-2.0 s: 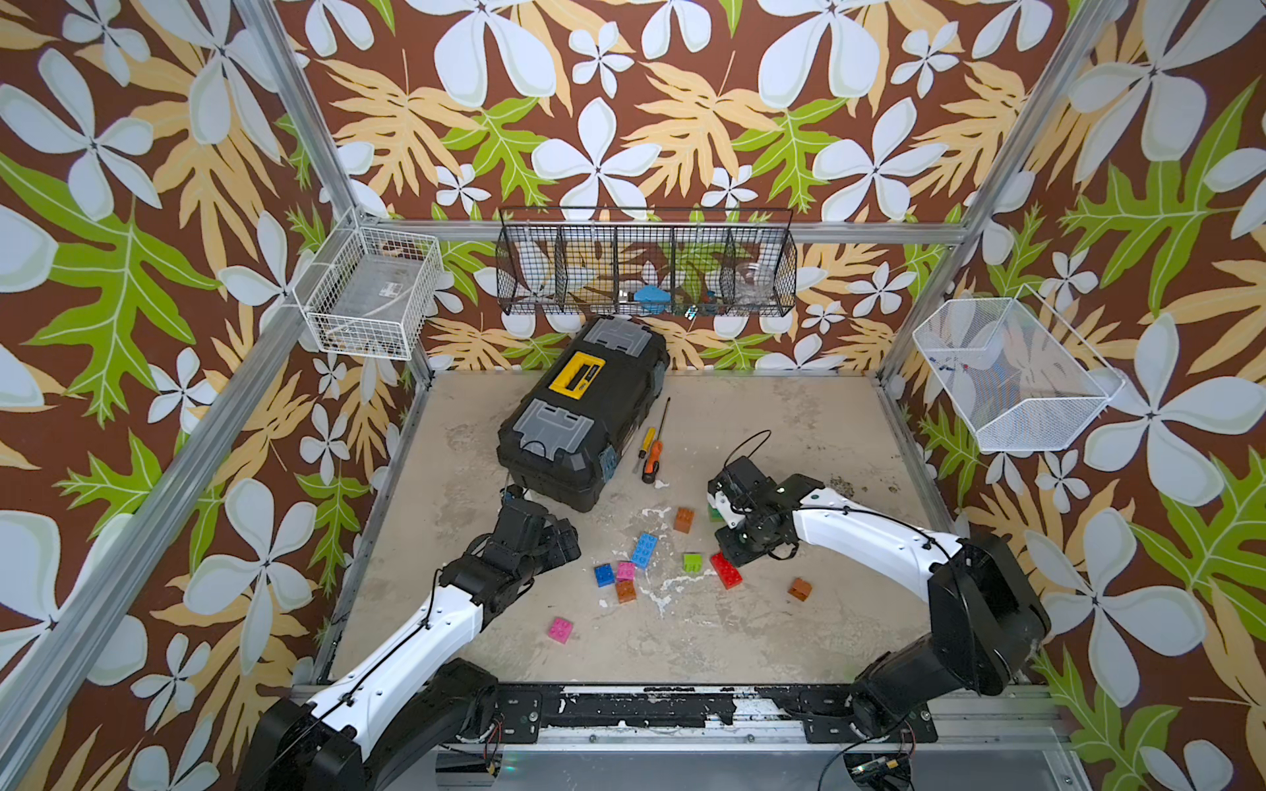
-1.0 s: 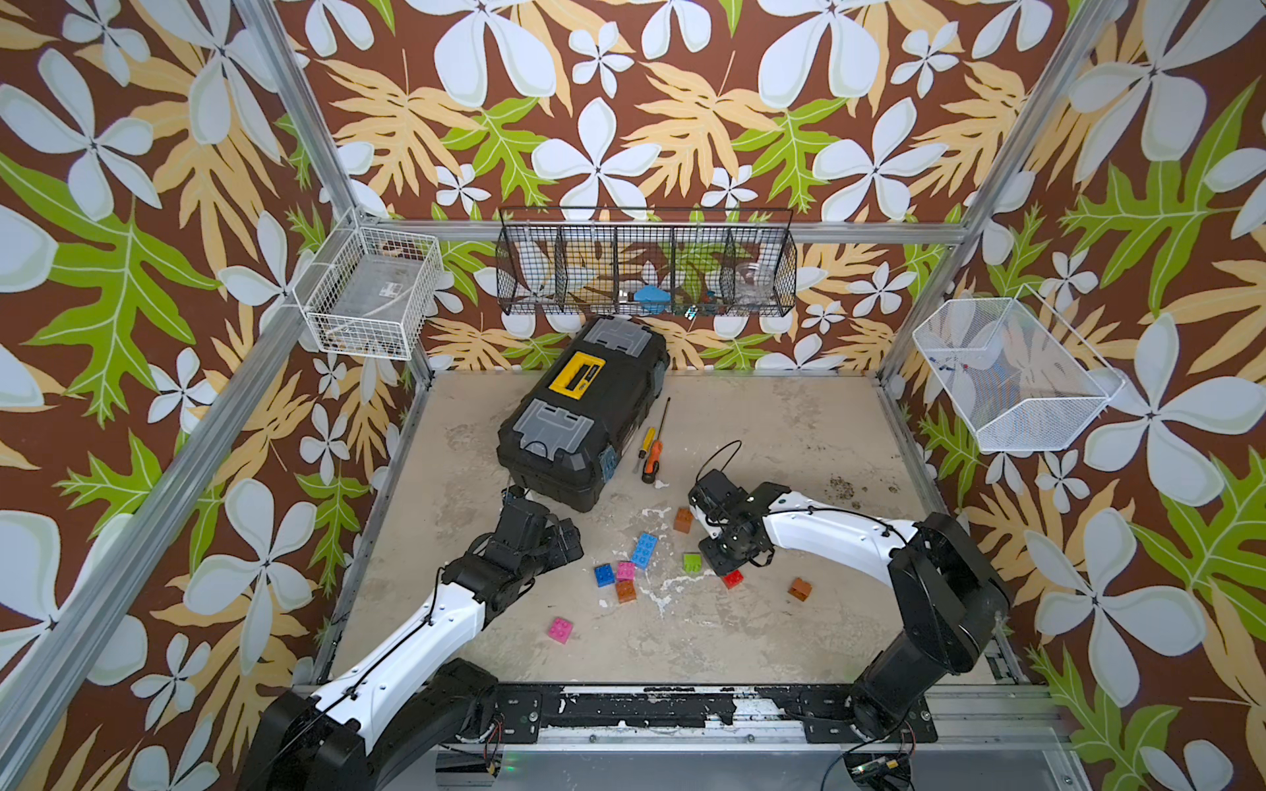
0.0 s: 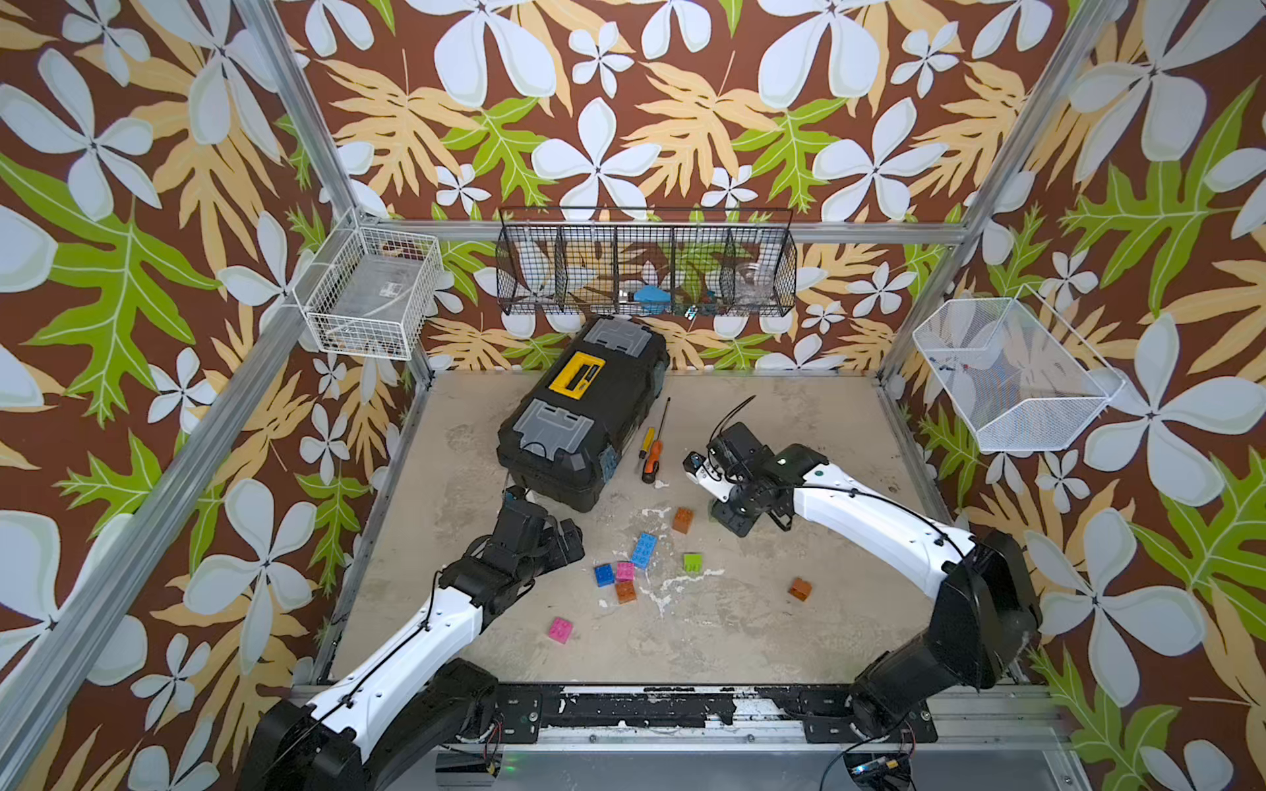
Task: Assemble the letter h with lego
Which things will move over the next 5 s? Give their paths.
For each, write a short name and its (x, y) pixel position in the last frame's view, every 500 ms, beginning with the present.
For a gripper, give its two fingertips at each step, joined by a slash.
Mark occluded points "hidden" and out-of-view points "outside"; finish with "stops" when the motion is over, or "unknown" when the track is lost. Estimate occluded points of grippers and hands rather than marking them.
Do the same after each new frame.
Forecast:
long red lego brick: hidden hidden hidden hidden (729, 502) (730, 502) (730, 503) (730, 512) (730, 530) stops
dark green lego brick: (716, 508) (716, 508) (716, 508) (716, 508) (716, 508) (717, 509) (719, 510) (720, 518) (720, 536) stops

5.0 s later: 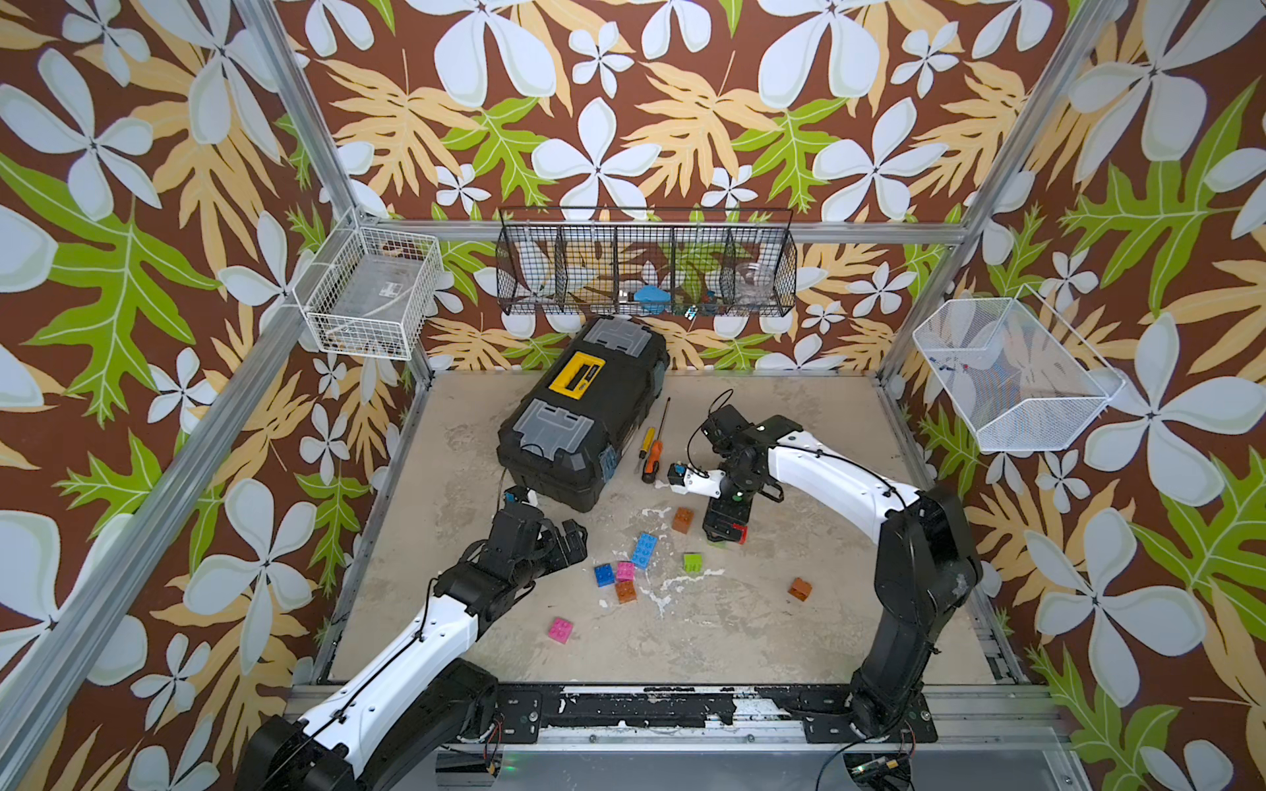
lime green lego brick: (716, 542) (716, 542) (716, 542) (716, 541) (714, 535) (710, 527) (709, 526) (708, 525) (707, 511) (706, 490) hidden
robot's right gripper: (711, 539)/(721, 497) (714, 458)/(758, 436) (709, 499)/(741, 508) (711, 515)/(735, 522) (712, 516)/(727, 519) (708, 507)/(723, 509) (705, 509)/(727, 510) (703, 511)/(725, 511) (704, 506)/(720, 506) (692, 476)/(709, 478) (643, 492)/(658, 496)

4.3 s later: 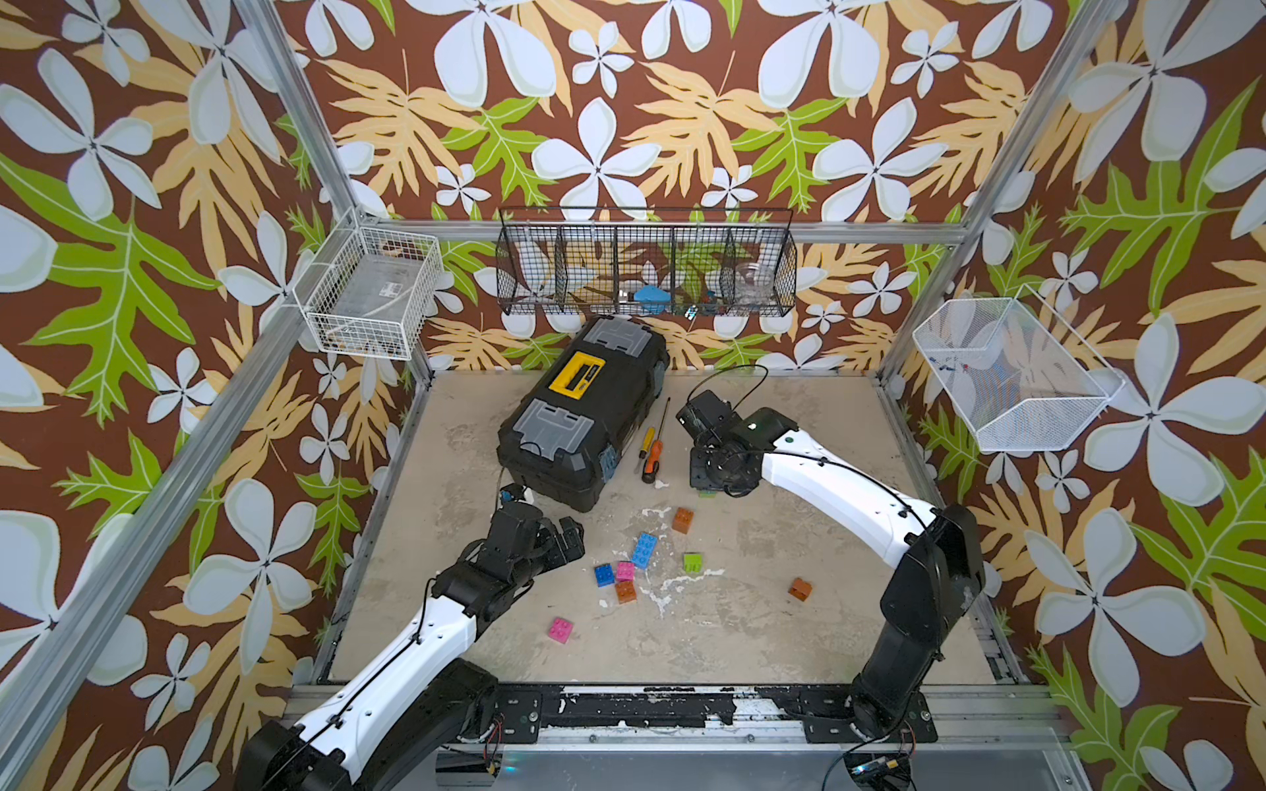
lime green lego brick: (706, 490) hidden hidden hidden hidden hidden hidden (663, 508) (671, 498) stops
robot's left gripper: (538, 546)/(582, 529) (538, 545)/(582, 528) (539, 547)/(583, 530) (540, 547)/(584, 530) (542, 548)/(585, 531) (542, 547)/(585, 531) (544, 539)/(587, 523) (556, 512)/(597, 497) (567, 499)/(607, 487) (546, 525)/(590, 512) (546, 536)/(590, 523)
robot's right gripper: (704, 478)/(720, 479) (657, 484)/(673, 488) (646, 500)/(661, 503) (651, 501)/(667, 504) (654, 502)/(669, 506) (645, 506)/(667, 511) (642, 499)/(672, 506) (646, 487)/(680, 493) (698, 468)/(734, 473) (666, 470)/(710, 464) (682, 466)/(711, 469)

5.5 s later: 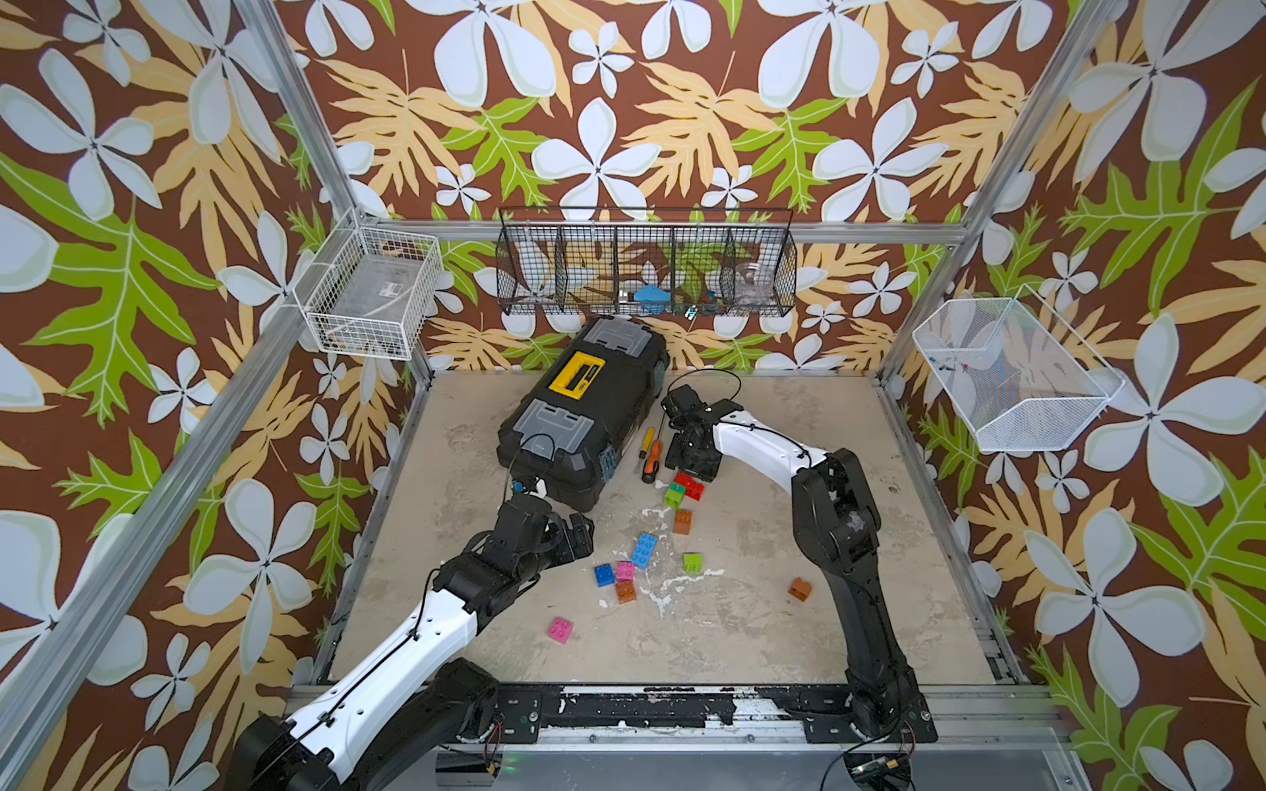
long red lego brick: (688, 484) (690, 481) (686, 469) (678, 486) (672, 494) (669, 499) (667, 502) (671, 504) (676, 507) (675, 513) (672, 517)
dark green lego brick: (677, 490) (680, 490) (678, 477) (673, 498) (666, 508) (665, 513) (665, 517) hidden hidden hidden hidden
lime green lego brick: (672, 496) (677, 496) (677, 486) (671, 509) (666, 520) (663, 523) (661, 526) hidden hidden hidden hidden
brown lego brick: (686, 473) (686, 471) hidden (663, 483) (660, 484) hidden hidden hidden (680, 500) (678, 509) (676, 516)
robot's left gripper: (549, 538)/(593, 525) (552, 532)/(596, 519) (584, 494)/(625, 490) (643, 497)/(667, 502) (648, 505)/(673, 505) (654, 505)/(668, 502) (653, 507)/(664, 503) (647, 501)/(659, 504) (657, 501)/(666, 517) (661, 494)/(665, 514) (663, 510)/(664, 531)
robot's right gripper: (675, 465)/(698, 473) (681, 463)/(693, 467) (674, 445)/(688, 448) (662, 468)/(676, 470) (655, 470)/(669, 472) (650, 474)/(665, 475) (648, 479)/(662, 480) (652, 457)/(690, 455) (703, 472)/(734, 468) (711, 526)/(729, 488) (689, 539)/(688, 502)

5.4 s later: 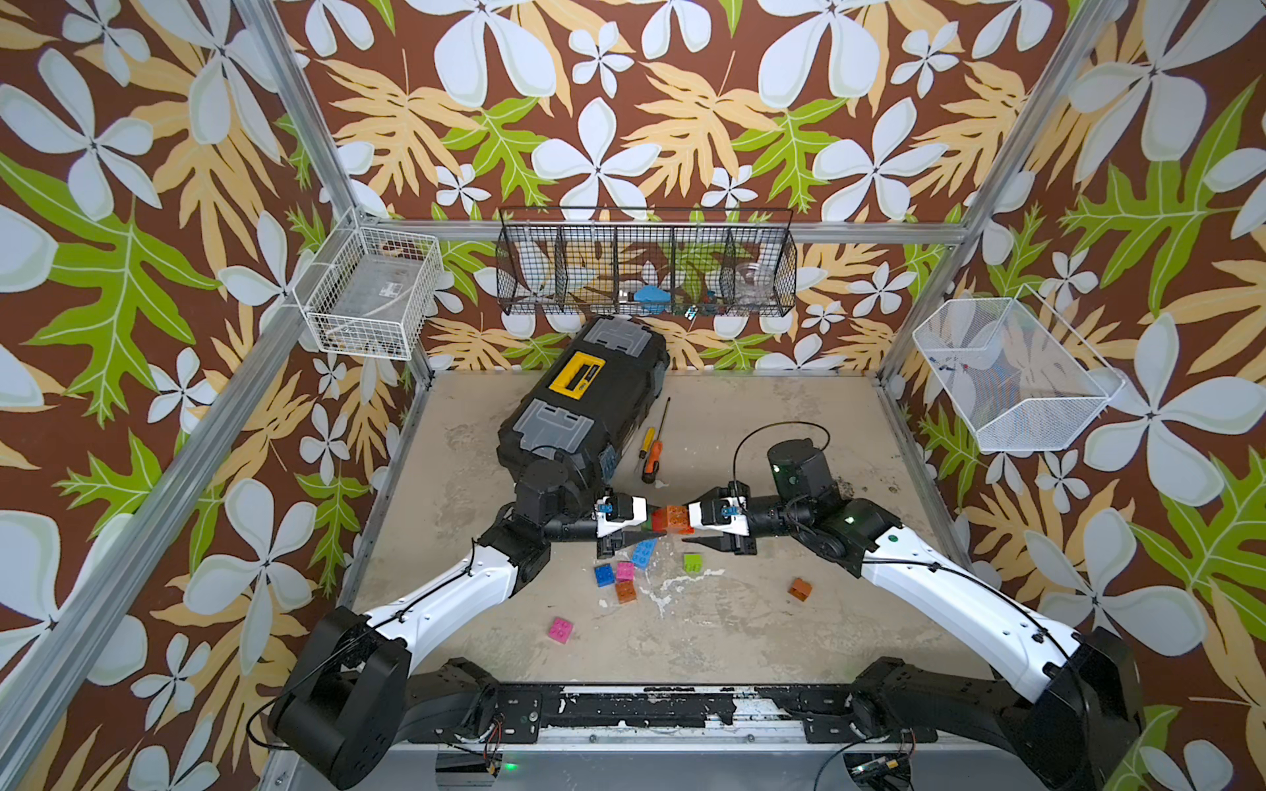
brown lego brick: (675, 518) (675, 518) (669, 506) (663, 494) (657, 499) (657, 504) stops
robot's left gripper: (663, 511)/(664, 532) (664, 511)/(665, 532) (651, 478)/(665, 538) (595, 447)/(634, 465) (596, 473)/(632, 466) (601, 478)/(638, 471) (603, 480)/(639, 473) stops
robot's right gripper: (683, 539)/(681, 510) (679, 535)/(677, 514) (680, 515)/(680, 499) (672, 507)/(673, 493) (667, 511)/(668, 497) (668, 518)/(669, 505) (671, 520)/(672, 507) (674, 521)/(676, 508) stops

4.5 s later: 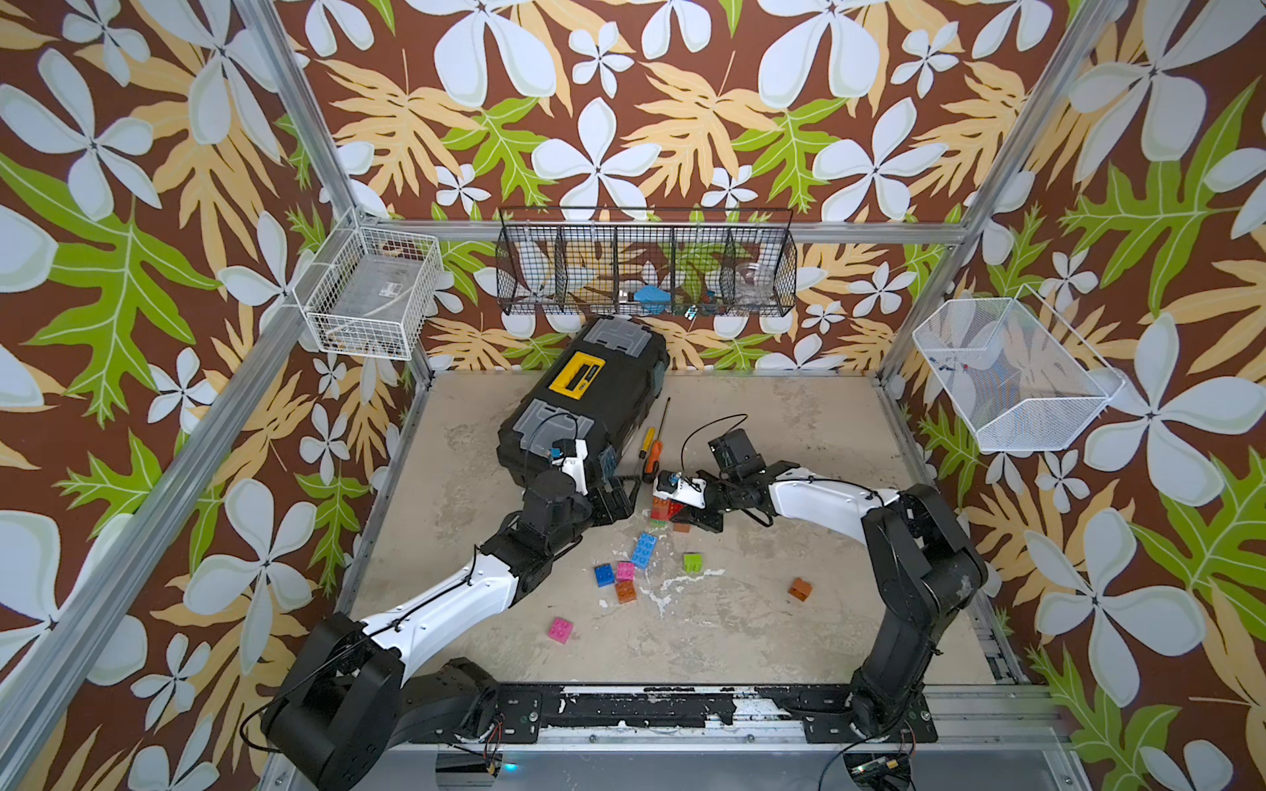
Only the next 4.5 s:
robot's left gripper: (604, 486)/(640, 479) (608, 489)/(643, 482) (611, 486)/(647, 480) (622, 477)/(657, 471) (638, 488)/(673, 488) (641, 493)/(676, 494) stops
robot's right gripper: (673, 520)/(674, 507) (681, 520)/(682, 507) (687, 522)/(690, 497) (695, 484)/(730, 455) (705, 498)/(732, 505) (694, 510)/(719, 517) (694, 511)/(714, 517) (697, 507)/(721, 513) (707, 520)/(734, 505) (695, 528)/(710, 502)

